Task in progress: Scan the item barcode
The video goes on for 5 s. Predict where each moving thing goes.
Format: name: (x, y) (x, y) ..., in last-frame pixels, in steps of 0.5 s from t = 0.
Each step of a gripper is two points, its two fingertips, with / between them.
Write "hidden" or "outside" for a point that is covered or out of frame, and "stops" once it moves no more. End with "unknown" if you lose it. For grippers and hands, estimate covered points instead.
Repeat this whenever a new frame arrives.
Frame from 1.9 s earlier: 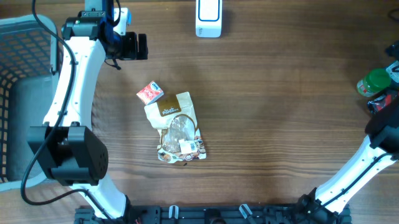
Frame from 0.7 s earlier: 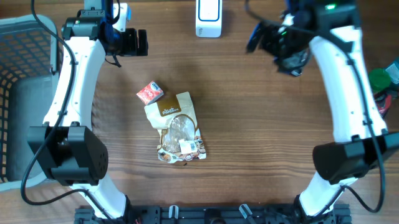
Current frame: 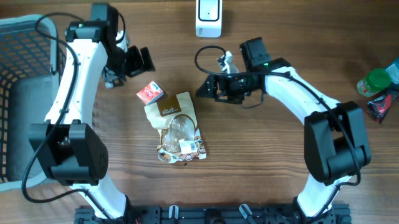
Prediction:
beige snack pouch: (176, 128) (176, 128) (173, 130) (165, 137) (163, 141) (200, 116) (203, 112) (204, 110) (205, 109) (203, 105) (207, 83)
robot's left gripper: (125, 83)/(153, 71) (129, 116)/(155, 102) (134, 132)/(159, 118) (134, 131)/(159, 117) (134, 131)/(159, 117) (155, 125)/(178, 111) (179, 113)/(199, 99) (187, 108)/(187, 108) (188, 108)/(188, 108) (186, 103)/(186, 103) (191, 82)/(191, 82)
robot's right gripper: (196, 95)/(213, 99) (185, 108)/(200, 113) (169, 122)/(182, 124) (163, 132)/(175, 133) (176, 135)/(176, 135) (207, 103)/(208, 103) (208, 103)/(208, 103) (206, 102)/(210, 105) (204, 99)/(220, 112) (211, 102)/(223, 116) (237, 96)/(247, 117)

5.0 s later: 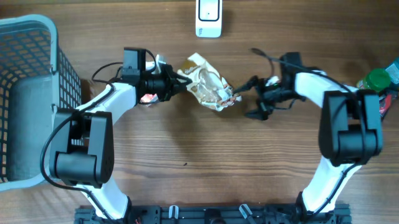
beige snack pouch: (207, 83) (215, 62) (216, 50) (212, 44) (203, 34) (191, 18) hidden (211, 17) (215, 17) (219, 17) (218, 15)
robot's left gripper: (191, 82)/(191, 82) (195, 61)/(195, 61) (191, 46)/(191, 46) (191, 45)/(191, 45) (178, 37)/(178, 37) (184, 22)/(184, 22) (206, 9)/(206, 9) (208, 14)/(208, 14) (222, 23)/(222, 23) (226, 24)/(226, 25) (223, 22)/(223, 22)
robot's right gripper: (237, 96)/(247, 117) (249, 92)/(257, 115) (249, 92)/(257, 115) (249, 92)/(258, 115) (249, 92)/(258, 115) (249, 92)/(258, 115) (249, 91)/(257, 114) (250, 88)/(257, 112) stops

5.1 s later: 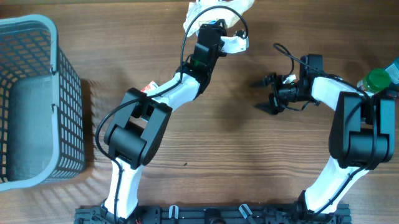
beige snack pouch: (218, 14) (215, 16) (211, 9) (211, 73) (210, 85) (209, 86) (228, 91) (319, 106) (336, 114) (353, 122) (367, 129)
robot's left gripper: (223, 20)/(223, 20) (223, 20)/(223, 20) (218, 11)/(218, 11) (228, 50)/(228, 50) (136, 49)/(168, 46) (123, 50)/(155, 44) (123, 59)/(155, 54) (165, 53)/(197, 55) (172, 57)/(205, 60) (172, 57)/(205, 61) (128, 76)/(160, 73)
robot's right gripper: (252, 91)/(257, 106) (261, 92)/(272, 108) (303, 74)/(324, 94) (314, 105)/(331, 130) (240, 91)/(261, 108) (202, 82)/(215, 91) (222, 98)/(222, 98) (356, 114)/(356, 114) (376, 122)/(376, 135) (392, 85)/(395, 120) (318, 68)/(339, 98)

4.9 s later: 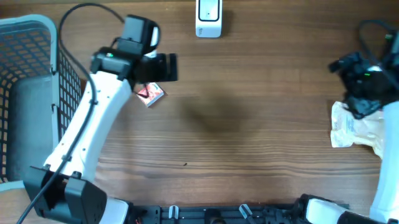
small red tissue pack: (150, 93) (150, 93) (150, 93) (150, 93) (150, 93) (151, 95) (182, 108) (208, 118) hidden hidden hidden
robot's left gripper: (141, 71)/(173, 69) (132, 82)/(157, 61) (132, 88)/(158, 70) (138, 94)/(162, 77) (138, 101)/(161, 86) (144, 103)/(157, 94) (187, 112)/(204, 108) (184, 106)/(213, 112) (92, 71)/(127, 56) (102, 73)/(134, 58) (102, 73)/(134, 59)
robot's right gripper: (329, 68)/(347, 100) (306, 80)/(333, 104) (269, 86)/(296, 101) (268, 86)/(295, 101) (268, 88)/(296, 102) (268, 90)/(296, 105) (269, 92)/(297, 106) (272, 93)/(301, 108) (220, 108)/(250, 117) (197, 120)/(225, 125) (197, 119)/(223, 123)

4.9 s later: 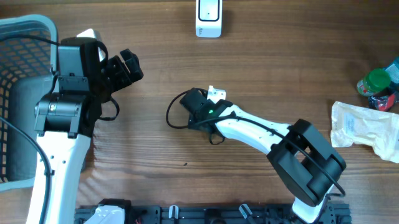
small red tissue pack: hidden hidden hidden hidden hidden (222, 61) (222, 60) (206, 34) (197, 10) (203, 3) (206, 3)
robot's right gripper: (197, 119)/(223, 123) (199, 121)/(219, 122) (190, 104)/(208, 101) (199, 89)/(218, 84) (213, 63)/(224, 52) (224, 78)/(219, 57) (224, 77)/(219, 57) (217, 33)/(223, 29) outside/(180, 3) outside outside/(198, 4)

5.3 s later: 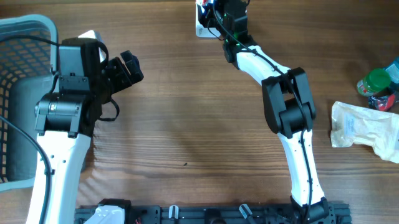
small red tissue pack: (204, 2) (207, 4) (211, 6) hidden (316, 37) (323, 49) (335, 68) (346, 88) (348, 91) stops
robot's left gripper: (102, 75)/(134, 61) (102, 75)/(134, 61) (102, 75)/(134, 61) (102, 75)/(134, 61) (102, 75)/(135, 61) (102, 75)/(134, 61) (101, 60)/(133, 45) (37, 16)/(89, 11) (5, 136)/(73, 131) outside/(71, 167) outside/(52, 206)
robot's right gripper: outside/(198, 1) outside/(192, 8) outside/(202, 7) outside (291, 4)/(304, 14) (341, 81)/(359, 97) (357, 4)/(383, 28) outside outside outside outside

